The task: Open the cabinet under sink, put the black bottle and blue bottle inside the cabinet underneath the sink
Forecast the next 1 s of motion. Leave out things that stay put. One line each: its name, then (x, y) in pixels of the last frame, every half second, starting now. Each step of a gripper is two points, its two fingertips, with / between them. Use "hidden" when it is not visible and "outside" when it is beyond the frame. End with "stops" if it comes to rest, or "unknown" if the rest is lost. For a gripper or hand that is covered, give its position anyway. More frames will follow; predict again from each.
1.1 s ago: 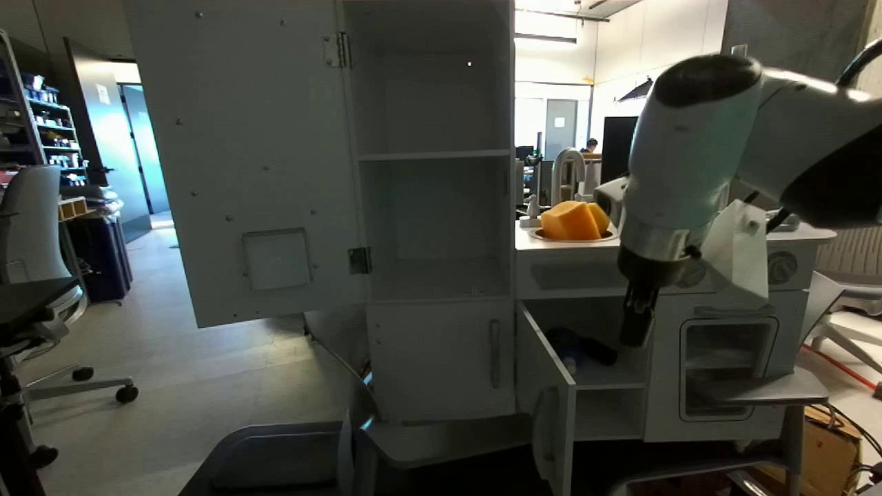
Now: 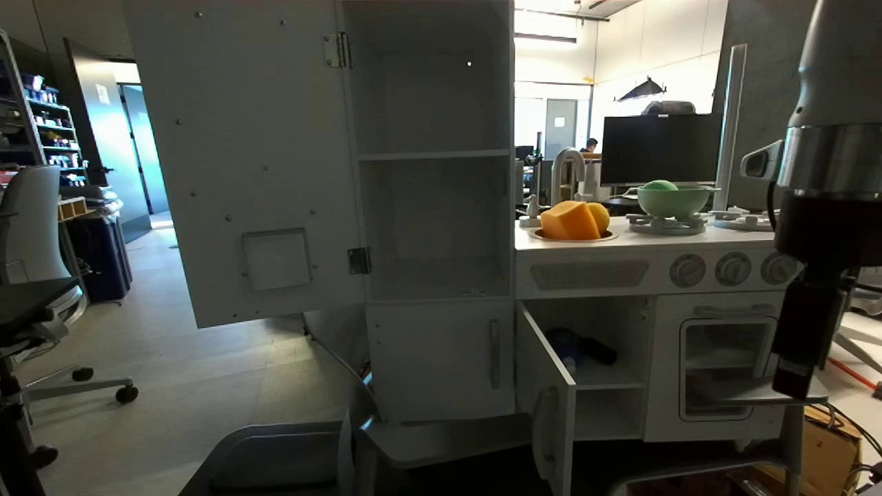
gripper: (813, 356)/(796, 396) (721, 304)/(682, 312) (800, 133)/(771, 120)

